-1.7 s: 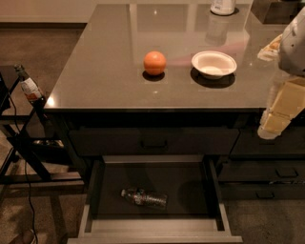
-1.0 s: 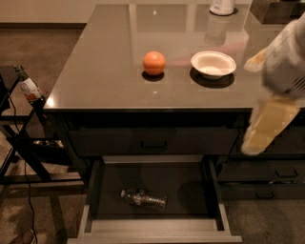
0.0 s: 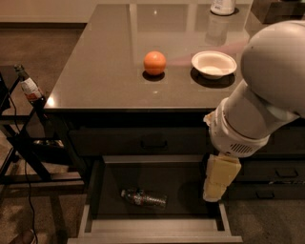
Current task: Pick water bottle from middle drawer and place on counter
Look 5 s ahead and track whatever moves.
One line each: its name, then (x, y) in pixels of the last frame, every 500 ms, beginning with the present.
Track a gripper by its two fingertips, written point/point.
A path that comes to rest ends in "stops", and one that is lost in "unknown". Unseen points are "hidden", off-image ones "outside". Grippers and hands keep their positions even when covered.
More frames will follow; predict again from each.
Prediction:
robot gripper with yellow fingers: (210, 199)/(205, 120) (193, 212)/(193, 140) (177, 226)/(181, 160) (162, 237)/(170, 179) (155, 238)/(165, 185) (151, 234)/(162, 185) (145, 228)/(159, 183) (140, 223)/(155, 183) (138, 221)/(153, 183) (138, 219)/(152, 184) (141, 219)/(153, 184)

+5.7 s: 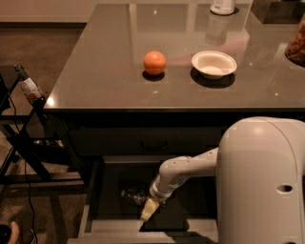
clear plastic water bottle: (145, 198) (145, 198) (144, 199) (144, 198) (144, 199) (145, 201) (147, 201) (150, 198) (151, 196) (154, 194) (154, 188)
robot gripper with yellow fingers: (143, 220)/(155, 185) (145, 218)/(155, 187) (148, 211)/(152, 194) (148, 210)/(152, 195) (148, 211)/(152, 195) (149, 212)/(154, 196) (150, 212)/(155, 196) (153, 211)/(158, 193) (155, 209)/(161, 192) (159, 206)/(163, 189) (159, 201)/(164, 183)

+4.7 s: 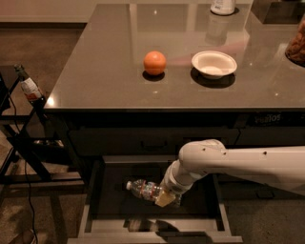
clear plastic water bottle: (154, 193) (153, 186) (152, 179) (152, 175) (147, 167) (138, 154) (127, 140) (126, 137) (125, 126) (123, 111) (121, 96)
robot gripper with yellow fingers: (160, 205)/(164, 188) (159, 199)/(164, 181) (159, 192)/(163, 174) (158, 187)/(162, 169) (154, 180)/(158, 161) (146, 168)/(150, 148) (135, 153)/(139, 133) (135, 152)/(138, 130) (133, 141)/(137, 119) (132, 126)/(136, 104) (131, 112)/(135, 89)

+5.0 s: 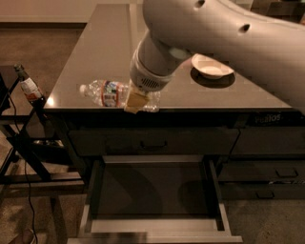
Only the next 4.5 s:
clear plastic water bottle: (121, 96) (109, 83) (98, 71) (98, 69) (98, 68) (101, 71) (105, 76) (105, 76) (106, 75) (107, 75)
robot gripper with yellow fingers: (131, 112)/(135, 89) (119, 98)/(123, 76) (108, 84)/(112, 63) (108, 82)/(112, 62) (107, 80)/(111, 61) (110, 83)/(113, 64) (112, 87)/(116, 70) (112, 87)/(116, 70) (112, 87)/(117, 67) (112, 87)/(118, 64)

